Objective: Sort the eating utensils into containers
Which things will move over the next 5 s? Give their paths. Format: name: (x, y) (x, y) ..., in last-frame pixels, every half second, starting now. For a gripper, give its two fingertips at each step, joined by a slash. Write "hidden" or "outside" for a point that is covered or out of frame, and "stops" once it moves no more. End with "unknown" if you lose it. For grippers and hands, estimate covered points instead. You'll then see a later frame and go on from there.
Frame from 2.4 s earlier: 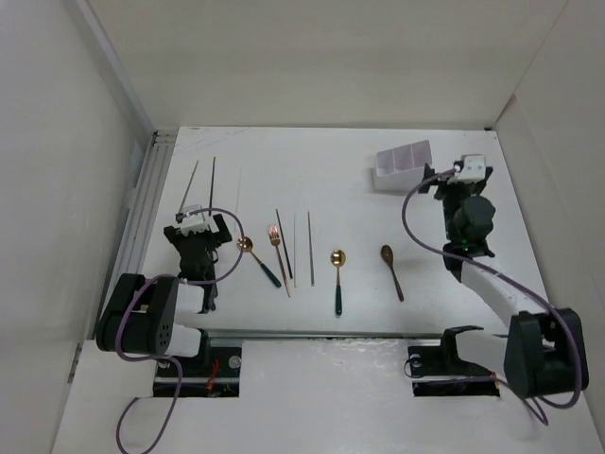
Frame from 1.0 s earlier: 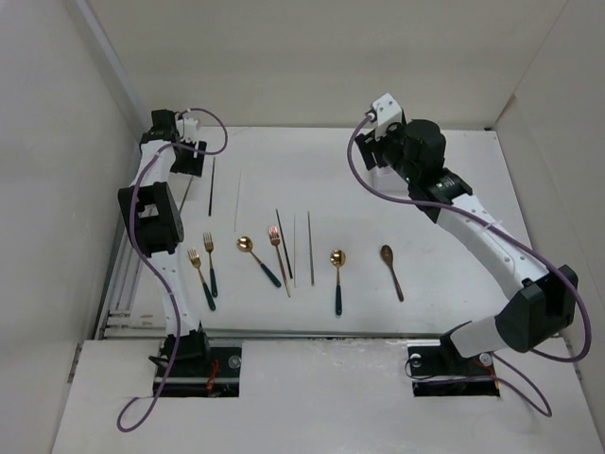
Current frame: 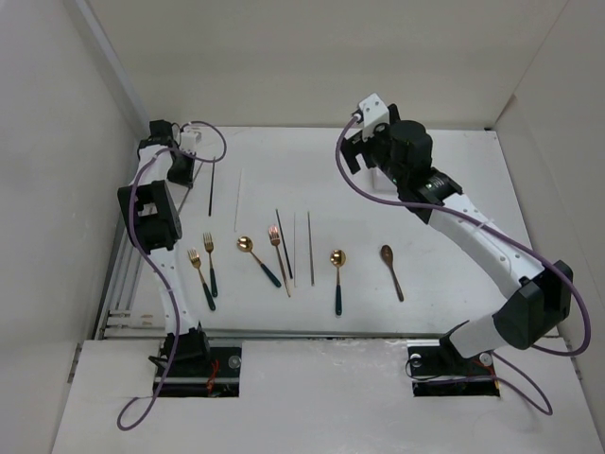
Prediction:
silver metal chopstick: (190, 188) (218, 127) (246, 107) (262, 115) (271, 119) (351, 104) (432, 107) (423, 135) (413, 145) stops
robot's left gripper: (192, 185)/(193, 186) (200, 115)/(201, 115) (254, 100)/(255, 101) (268, 113)/(269, 114) (272, 118)/(273, 119) (244, 120)/(277, 133) (208, 155)/(242, 160) (190, 170)/(221, 171) (194, 186)/(219, 188) (202, 176)/(216, 177) (213, 183)/(214, 183)
robot's right gripper: (344, 146)/(374, 125) (309, 154)/(335, 132) (263, 140)/(277, 118) (255, 143)/(264, 126) (258, 135)/(258, 135) (341, 115)/(341, 115) (426, 120)/(427, 120) (416, 136)/(425, 136) (421, 125)/(437, 124) (418, 101)/(438, 97) (430, 96)/(455, 92)

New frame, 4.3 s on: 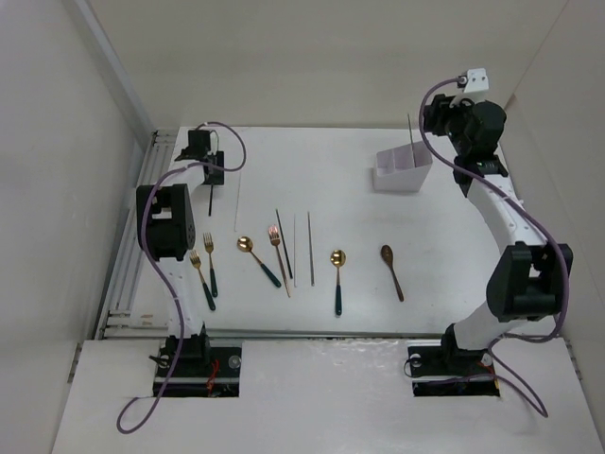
black chopstick: (212, 186) (212, 186) (216, 182) (237, 152) (263, 129) (271, 132) (269, 132) (268, 132) (268, 135) (275, 139) (365, 113)
robot's left gripper: (195, 181)/(215, 182) (212, 180)/(216, 181) (214, 182)/(215, 182) (237, 134)/(238, 134) (269, 129)/(270, 130) (272, 129)/(273, 130) (266, 126)/(267, 127) (267, 130)/(268, 130) (268, 134)/(269, 135) (258, 128)/(280, 141) (236, 132)/(271, 143)
robot's right gripper: (423, 106)/(441, 104) (424, 100)/(447, 95) (429, 100)/(454, 95) (309, 150)/(323, 134) (263, 156)/(265, 139) (261, 157)/(261, 146) (268, 174)/(266, 163) (263, 155)/(265, 143) (258, 149)/(260, 143) (259, 147)/(259, 147) (369, 113)/(369, 113)

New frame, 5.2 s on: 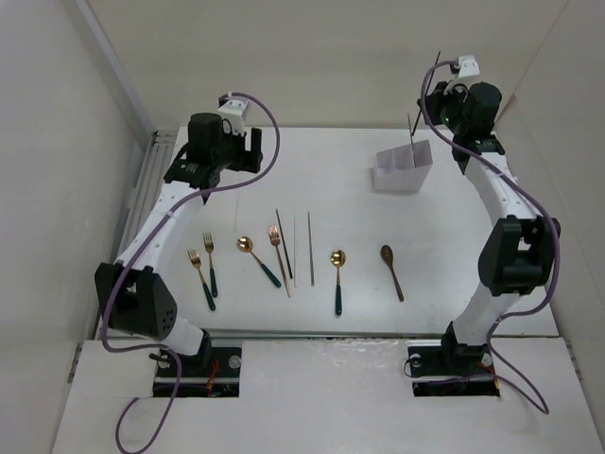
black chopstick: (426, 94) (423, 126) (414, 144) stops
white chopstick: (237, 201) (237, 201) (237, 201) (237, 201) (237, 201) (234, 199) (243, 140) (266, 131) (272, 138) (292, 137) (426, 109)
robot's left gripper: (235, 149)/(261, 155) (224, 172)/(245, 176) (222, 193)/(243, 196) (218, 184)/(239, 187) (231, 191)/(246, 193) (239, 191)/(240, 191) (246, 120)/(247, 120) (273, 124)/(274, 125) (275, 126)/(276, 126) (256, 125)/(288, 138) (193, 175)/(228, 174)
robot's right gripper: (419, 100)/(419, 100) (419, 132)/(419, 132) (415, 143)/(422, 142) (419, 126)/(429, 124) (413, 127)/(423, 125) (412, 120)/(422, 117) (289, 157)/(301, 141) (260, 147)/(267, 131) (260, 144)/(262, 140) (276, 144)/(276, 144) (424, 105)/(424, 105)

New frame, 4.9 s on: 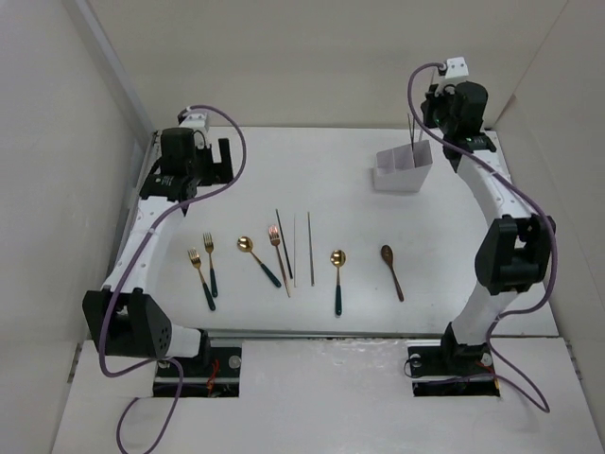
white chopstick: (426, 107) (421, 130) (416, 147) hidden hidden hidden (414, 147) hidden (414, 147) stops
gold fork with green handle: (211, 265) (211, 265) (211, 265) (211, 265) (213, 262) (218, 256) (223, 250) (231, 170) (250, 122) (259, 120) (260, 124)
robot's left gripper: (195, 170)/(231, 169) (171, 230)/(205, 236) (174, 254)/(203, 262) (207, 260)/(220, 266) (205, 269)/(216, 274) (211, 278)/(217, 281) (218, 267)/(221, 269) (227, 183)/(231, 184) (257, 135)/(260, 137) (265, 140)/(268, 143) (265, 142)/(268, 144)
robot's right gripper: (422, 104)/(422, 104) (418, 131)/(419, 131) (411, 138)/(427, 136) (396, 138)/(415, 134) (406, 150)/(425, 146) (413, 149)/(433, 145) (418, 146)/(440, 141) (360, 156)/(381, 142) (266, 173)/(274, 152) (254, 163)/(261, 146) (258, 154)/(259, 151)

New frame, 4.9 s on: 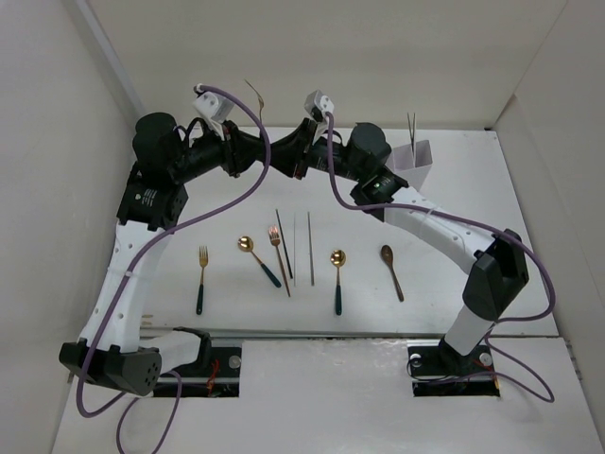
gold fork with green handle: (259, 123) (264, 130) (392, 104) (396, 123) (399, 136) (395, 150) stops
gold fork with green handle: (201, 281) (201, 281) (201, 281) (201, 281) (201, 281) (201, 281) (201, 281) (201, 281) (201, 281) (204, 282) (197, 229)
robot's left gripper: (265, 141)/(268, 144) (253, 134)/(281, 157) (233, 132)/(267, 148) (224, 136)/(259, 149) (223, 137)/(258, 150) (221, 138)/(257, 151) (204, 207)/(236, 219) (186, 271)/(209, 291) (191, 280)/(211, 294) (198, 290)/(199, 291) (190, 231)/(193, 232)
robot's right gripper: (257, 155)/(258, 151) (265, 157)/(266, 153) (387, 127)/(390, 126) (396, 154)/(399, 153) (402, 156)/(405, 154) (398, 159)/(406, 156) (396, 155)/(408, 150) (365, 141)/(385, 130) (374, 150)/(394, 140) (379, 148)/(400, 138) (378, 147)/(399, 134)

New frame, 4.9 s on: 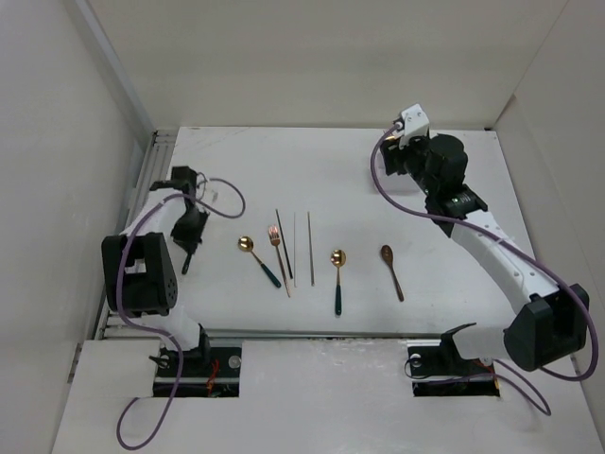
gold fork with green handle: (195, 241) (221, 122) (248, 113) (268, 116) (329, 115) (395, 126) (398, 138) (400, 149) stops
robot's left gripper: (192, 250)/(194, 250) (220, 125)/(223, 126) (265, 116)/(268, 117) (273, 127)/(275, 129) (242, 122)/(276, 138) (220, 139)/(257, 148) (210, 142)/(247, 149) (208, 146)/(245, 152) (186, 187)/(224, 185) (187, 203)/(223, 198) (183, 201)/(221, 196)
robot's right gripper: (380, 147)/(401, 135) (315, 149)/(330, 123) (264, 153)/(275, 126) (268, 135)/(268, 135) (350, 125)/(353, 123) (394, 140)/(396, 139) (401, 153)/(403, 152) (397, 155)/(406, 152) (384, 169)/(398, 165) (384, 264)/(399, 261) (393, 276)/(395, 276)

